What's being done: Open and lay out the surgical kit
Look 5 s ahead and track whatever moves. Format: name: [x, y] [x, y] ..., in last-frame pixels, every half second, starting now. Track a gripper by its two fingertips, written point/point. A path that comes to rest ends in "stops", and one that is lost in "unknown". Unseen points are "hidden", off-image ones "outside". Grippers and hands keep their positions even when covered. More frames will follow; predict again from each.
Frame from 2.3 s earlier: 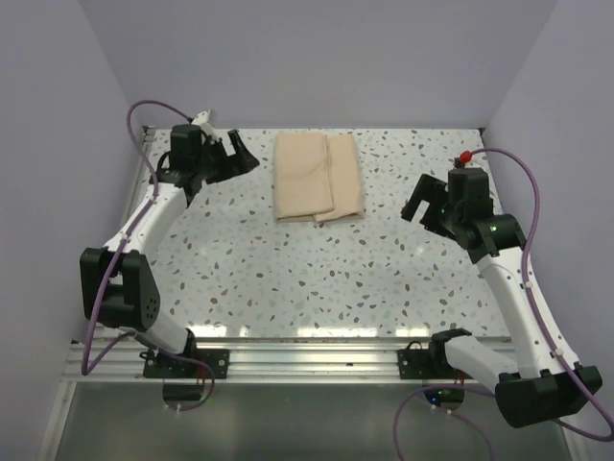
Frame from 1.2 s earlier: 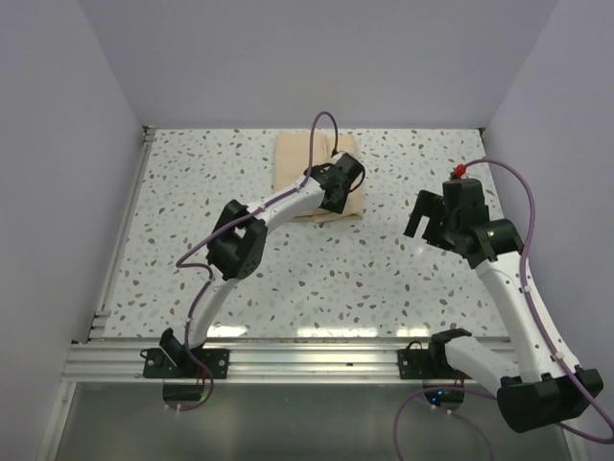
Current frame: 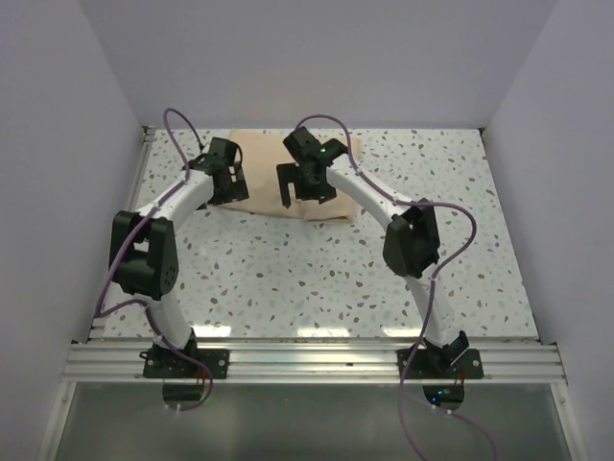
beige cloth wrap: [290, 176] [290, 176] [292, 176] [305, 176] [319, 180] [326, 182] stops
robot's left gripper: [207, 206]/[238, 199] [211, 210]/[241, 203] [214, 212]/[243, 206] [216, 200]/[244, 194] [215, 202]/[243, 196] [218, 206]/[245, 200] [217, 213]/[244, 208] [212, 223]/[240, 218] [210, 226]/[238, 221] [209, 225]/[238, 219] [208, 218]/[237, 212]
robot's right gripper: [289, 206]/[319, 202] [306, 215]/[315, 213] [316, 209]/[316, 209] [394, 173]/[394, 173] [431, 203]/[448, 207] [413, 179]/[437, 190] [402, 154]/[415, 163] [411, 154]/[429, 168] [419, 162]/[419, 162] [425, 167]/[425, 167] [423, 160]/[423, 160]

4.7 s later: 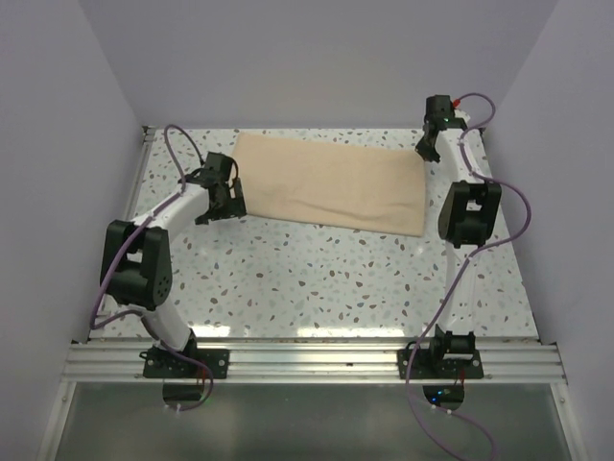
beige cloth wrap: [327, 183] [327, 183] [322, 203] [316, 223] [312, 239] [312, 239] [312, 239] [312, 239] [312, 239] [312, 236] [314, 228]
robot's left gripper: [209, 222]/[238, 216] [208, 216]/[237, 210] [208, 190]/[238, 183] [205, 183]/[235, 174] [202, 192]/[233, 181] [202, 181]/[233, 173] [197, 168]/[223, 160] [206, 176]/[230, 168] [214, 177]/[235, 170] [229, 173]/[229, 173] [220, 178]/[220, 178]
robot's right gripper: [427, 159]/[427, 159] [398, 164]/[398, 164] [366, 217]/[366, 217] [398, 292]/[398, 292] [398, 290]/[430, 295] [386, 242]/[420, 251] [407, 194]/[431, 213] [407, 175]/[426, 195] [410, 184]/[428, 202] [420, 186]/[421, 187] [398, 165]/[398, 165]

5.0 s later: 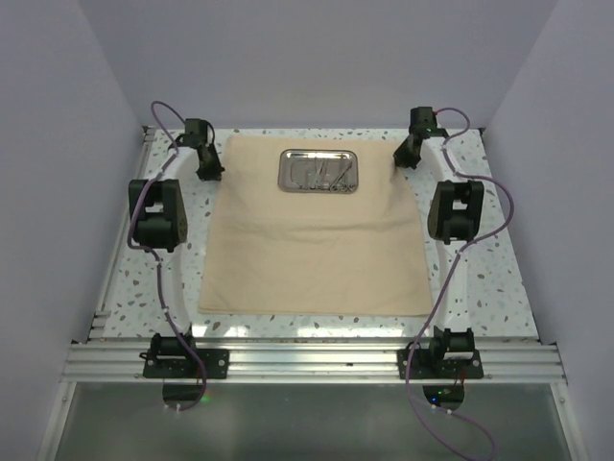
steel instrument tray: [319, 171] [311, 172] [307, 172] [307, 172] [309, 171] [309, 171] [309, 171] [309, 171] [303, 172] [271, 184] [263, 186]
steel scalpel handle: [293, 170] [286, 171] [282, 171] [282, 171] [284, 168] [284, 168] [284, 168] [284, 169] [278, 176] [245, 184] [237, 186]
steel scalpel handle: [307, 172] [300, 173] [296, 173] [296, 173] [297, 171] [297, 171] [297, 171] [297, 171] [291, 175] [259, 185] [251, 186]
steel tweezers: [319, 173] [312, 173] [308, 174] [308, 174] [310, 173] [310, 173] [310, 173] [310, 173] [303, 174] [270, 186] [262, 188]
steel tweezers: [316, 172] [309, 173] [305, 173] [305, 173] [307, 172] [307, 172] [307, 172] [307, 172] [301, 173] [267, 184] [260, 186]
robot's left gripper: [219, 179]/[219, 179] [202, 182]/[209, 179] [233, 151]/[251, 146] [270, 165]/[285, 162] [273, 158]/[285, 155] [282, 152]/[293, 150] [262, 161]/[270, 159] [272, 170]/[273, 170] [266, 181]/[266, 181] [230, 186]/[230, 186] [211, 159]/[231, 158]
robot's right gripper: [398, 165]/[398, 165] [401, 160]/[422, 176] [409, 180]/[432, 197] [392, 212]/[418, 227] [396, 214]/[422, 229] [395, 216]/[422, 230] [395, 216]/[421, 230] [394, 217]/[421, 230] [394, 218]/[420, 231] [391, 212]/[417, 224] [391, 211]/[417, 223]

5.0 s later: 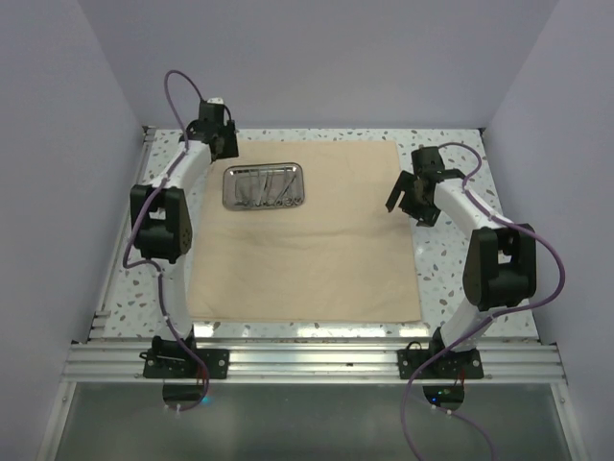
steel scalpel handle: [237, 186] [237, 186] [237, 186] [237, 186] [237, 186] [237, 186] [238, 189] [240, 200] [239, 251] [237, 279] [237, 279]
robot's left gripper: [212, 155]/[232, 154] [235, 164]/[244, 163] [235, 176]/[244, 175] [236, 175]/[244, 174] [238, 174]/[242, 173] [239, 173]/[239, 173] [243, 172]/[243, 172] [243, 175]/[243, 175] [243, 232]/[243, 232] [234, 245]/[247, 243] [245, 180]/[255, 179]
robot's right gripper: [391, 211]/[417, 223] [391, 214]/[417, 226] [392, 215]/[418, 226] [392, 215]/[418, 227] [391, 215]/[417, 226] [391, 216]/[417, 227] [390, 210]/[416, 221] [390, 209]/[416, 221] [391, 217]/[417, 228] stops

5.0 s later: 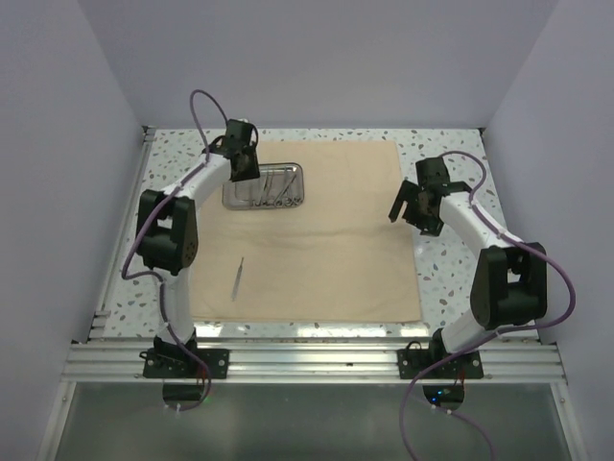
steel scalpel handle: [250, 186] [250, 186] [250, 186] [250, 186] [250, 186] [249, 187] [232, 207] [233, 269] [241, 272] stops
robot's left gripper: [246, 178]/[255, 176] [248, 164]/[256, 163] [246, 168]/[252, 167] [247, 171]/[249, 170] [249, 172]/[249, 172] [250, 172]/[250, 172] [233, 184]/[233, 184] [237, 247]/[237, 247] [238, 205]/[251, 204] [259, 162]/[269, 161] [256, 165]/[264, 164]

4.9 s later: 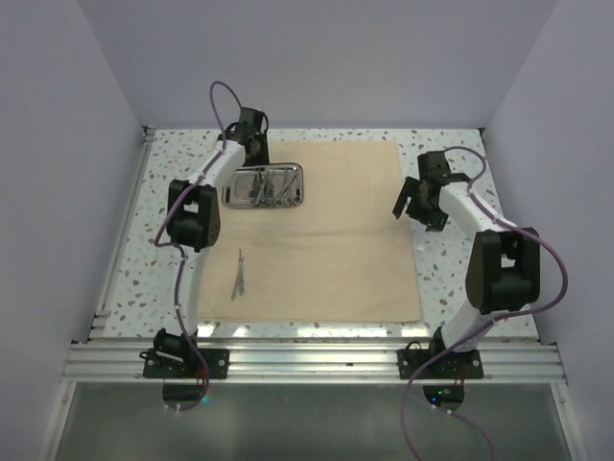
steel tweezers: [262, 188] [262, 188] [255, 188] [255, 166] [264, 194] [270, 185] [281, 190] [297, 249] [297, 278] [297, 285] [297, 285]
steel tweezers: [259, 186] [259, 186] [258, 186] [248, 166] [246, 194] [245, 201] stops
robot's left gripper: [256, 164]/[265, 164] [260, 169]/[263, 169] [261, 169]/[261, 169] [256, 143]/[256, 143] [267, 175]/[267, 175] [279, 155]/[279, 155] [290, 173]/[290, 173] [305, 229]/[305, 229] [296, 262]/[309, 261] [293, 188]/[311, 187] [259, 168]/[270, 168]
robot's right gripper: [399, 217]/[426, 228] [398, 218]/[425, 229] [399, 218]/[426, 229] [398, 218]/[425, 230] [397, 226]/[424, 237] [399, 230]/[426, 242] [401, 231]/[429, 243] [409, 240]/[438, 253] [412, 250]/[442, 263] [412, 236]/[442, 249] [412, 223]/[442, 236]

